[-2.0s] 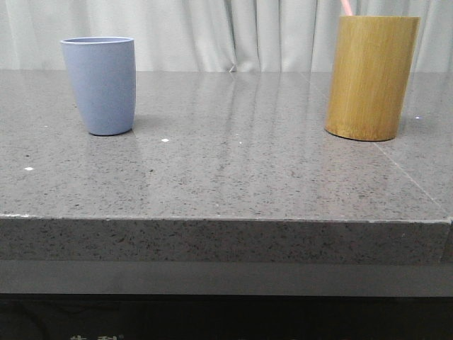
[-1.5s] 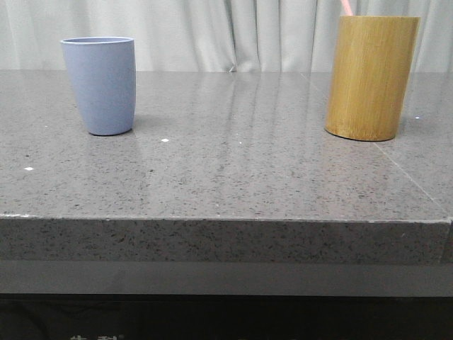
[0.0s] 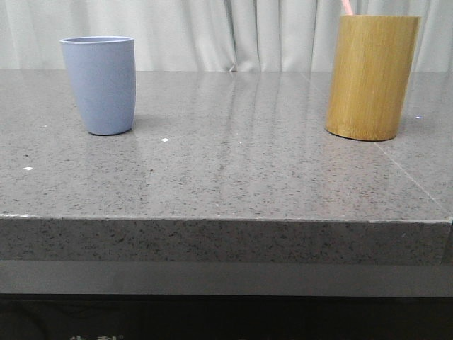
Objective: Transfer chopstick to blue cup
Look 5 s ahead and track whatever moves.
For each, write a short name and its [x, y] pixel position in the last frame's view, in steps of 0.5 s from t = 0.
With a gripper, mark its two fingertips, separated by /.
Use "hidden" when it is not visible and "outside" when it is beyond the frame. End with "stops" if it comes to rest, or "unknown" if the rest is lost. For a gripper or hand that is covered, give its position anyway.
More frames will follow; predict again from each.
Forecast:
blue cup: [101, 85] [101, 85] [101, 85] [101, 85] [101, 85] [101, 85] [102, 84] [159, 62] [269, 68] [270, 81] [252, 84]
left gripper: outside outside outside outside outside [55, 59]/[99, 55] [66, 63]/[84, 61] [125, 43]/[135, 42] [238, 54]/[248, 53] [240, 66]/[251, 65] [215, 17]/[269, 17]

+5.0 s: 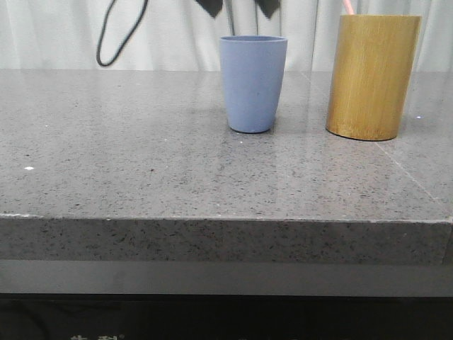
pink chopstick: [358, 38] [358, 38] [358, 38] [358, 38] [358, 38] [358, 38] [358, 38] [363, 30] [377, 8] hidden [261, 18]

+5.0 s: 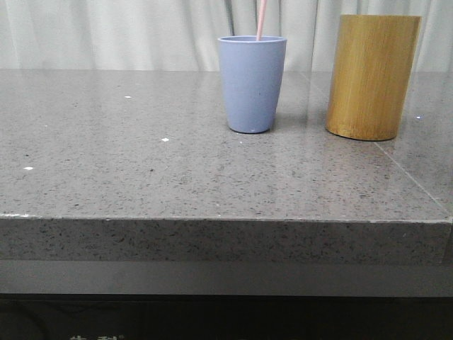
pink chopstick: [261, 18] [241, 34] [236, 38] stops

